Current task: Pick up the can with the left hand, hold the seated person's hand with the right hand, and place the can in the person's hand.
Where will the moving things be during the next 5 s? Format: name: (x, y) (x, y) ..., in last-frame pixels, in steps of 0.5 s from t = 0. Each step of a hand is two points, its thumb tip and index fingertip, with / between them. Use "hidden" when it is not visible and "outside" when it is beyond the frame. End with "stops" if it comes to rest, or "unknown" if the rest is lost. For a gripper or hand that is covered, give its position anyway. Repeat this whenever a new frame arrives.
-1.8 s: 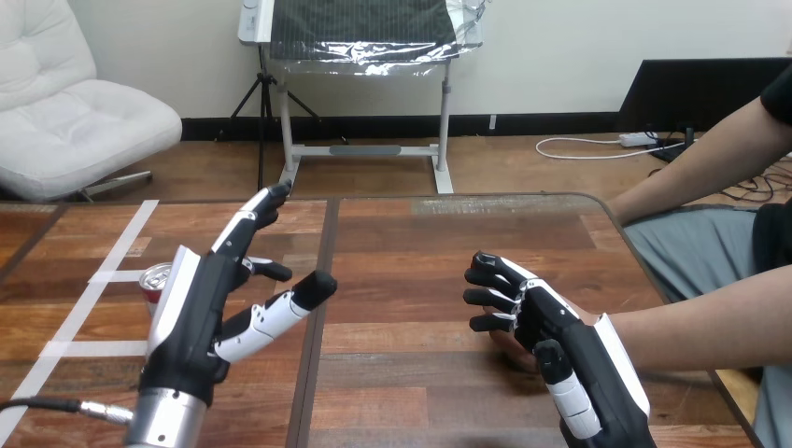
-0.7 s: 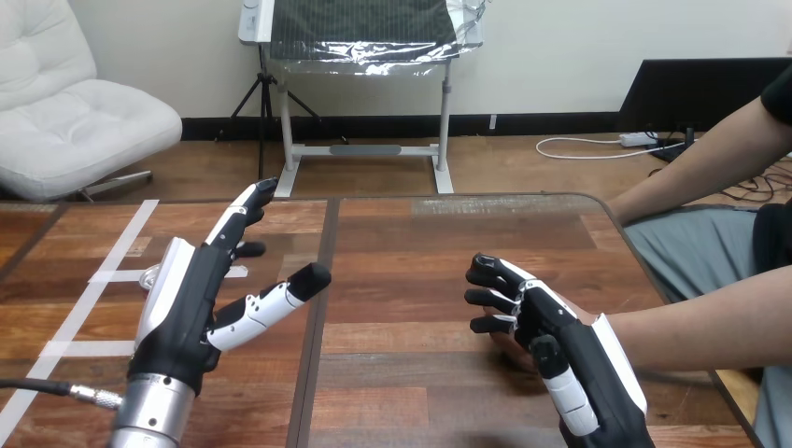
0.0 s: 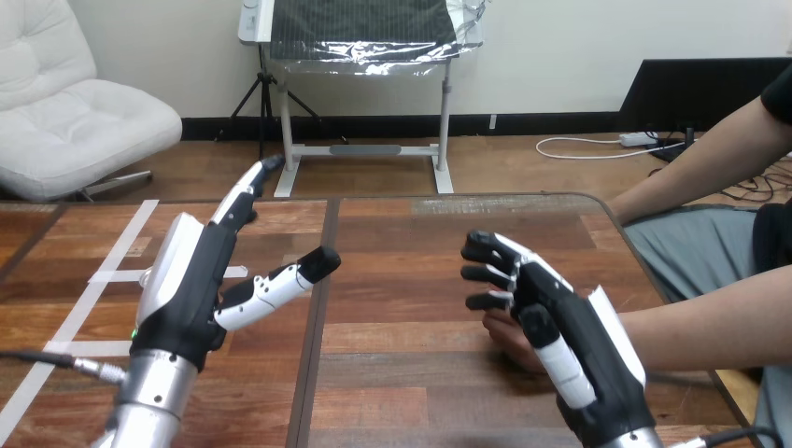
left robot hand: (335, 256)/(281, 158) (330, 248)/(260, 139) (326, 238)/(247, 120) (311, 212)/(226, 88) (288, 188)/(202, 68) (267, 183)/(181, 72) (248, 186)/(164, 87) (244, 194)/(164, 107) (240, 202)/(163, 128) (236, 213)/(159, 147) (233, 225)/(155, 165)
right robot hand: (528, 309)/(468, 236) (524, 286)/(465, 213) (518, 279)/(458, 210) (516, 280)/(457, 214) (516, 283)/(458, 220) (518, 286)/(461, 223) (520, 286)/(463, 221) stops

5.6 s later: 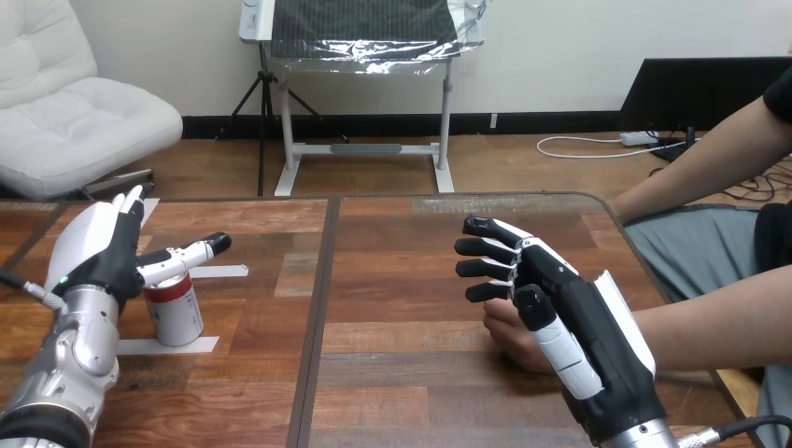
left robot hand: (229, 239)/(151, 187) (230, 240)/(153, 188) (231, 241)/(156, 191) (231, 243)/(156, 195) (229, 248)/(159, 202) (229, 251)/(161, 203) (230, 254)/(163, 204) (230, 258)/(165, 206) (229, 266)/(166, 215) (228, 274)/(167, 223) (231, 283)/(172, 233)

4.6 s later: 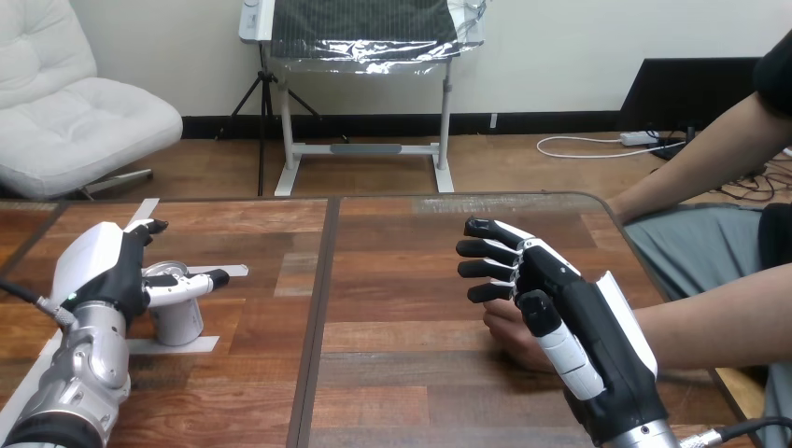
left robot hand: (228, 276)/(167, 225) (232, 284)/(173, 235) (237, 293)/(179, 244) (234, 300)/(179, 254) (230, 304)/(177, 258) (226, 306)/(175, 259) (217, 311)/(167, 263) (205, 318)/(156, 267) (198, 313)/(151, 271) (203, 316)/(152, 275) (205, 316)/(153, 275)

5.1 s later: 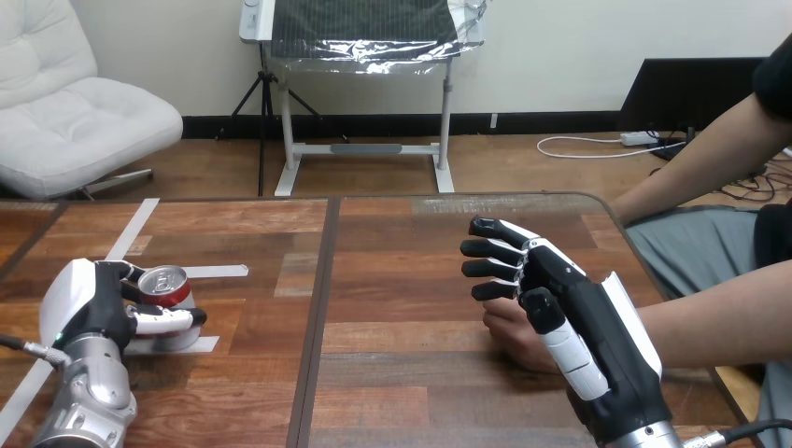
red and white can: (171, 308) (176, 308) (178, 307) (185, 303) (199, 291) (212, 282) (223, 285) (239, 284) (253, 269) (262, 240) (265, 203)
left robot hand: (205, 316)/(153, 275) (211, 315)/(159, 275) (213, 314)/(161, 275) (222, 310)/(168, 270) (235, 300)/(181, 258) (249, 292)/(194, 248) (260, 296)/(206, 251) (276, 297)/(223, 248) (291, 284)/(238, 231) (301, 259)/(248, 199) (306, 226)/(251, 160)
right robot hand: (532, 292)/(470, 223) (531, 292)/(470, 223) (530, 292)/(470, 224) (529, 291)/(477, 221) (526, 290)/(490, 214) (527, 290)/(505, 209) (538, 292)/(527, 210) (553, 292)/(552, 203) (563, 301)/(568, 199) (581, 306)/(587, 192) (599, 299)/(603, 183)

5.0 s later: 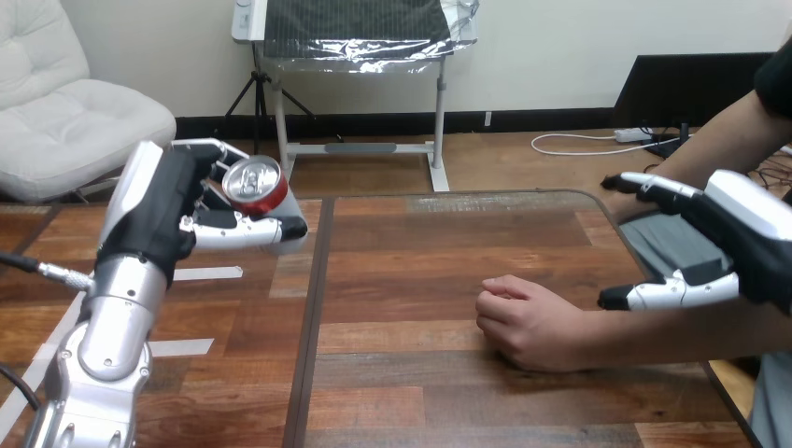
right robot hand: (599, 299)/(603, 183) (603, 316)/(599, 198) (607, 348)/(592, 233) (612, 370)/(586, 258) (617, 387)/(581, 274) (625, 392)/(585, 279) (633, 395)/(590, 284) (640, 395)/(595, 287) (646, 390)/(603, 287) (645, 386)/(604, 289) (640, 383)/(603, 291)

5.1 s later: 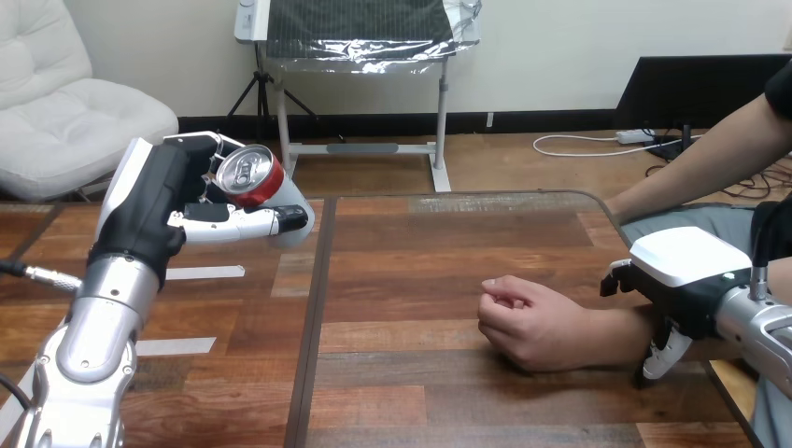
right robot hand: (639, 382)/(603, 292) (629, 380)/(596, 290) (620, 380)/(592, 292) (611, 382)/(586, 296) (609, 387)/(581, 302) (610, 390)/(584, 305) (610, 392)/(590, 307) (613, 393)/(592, 308) stops

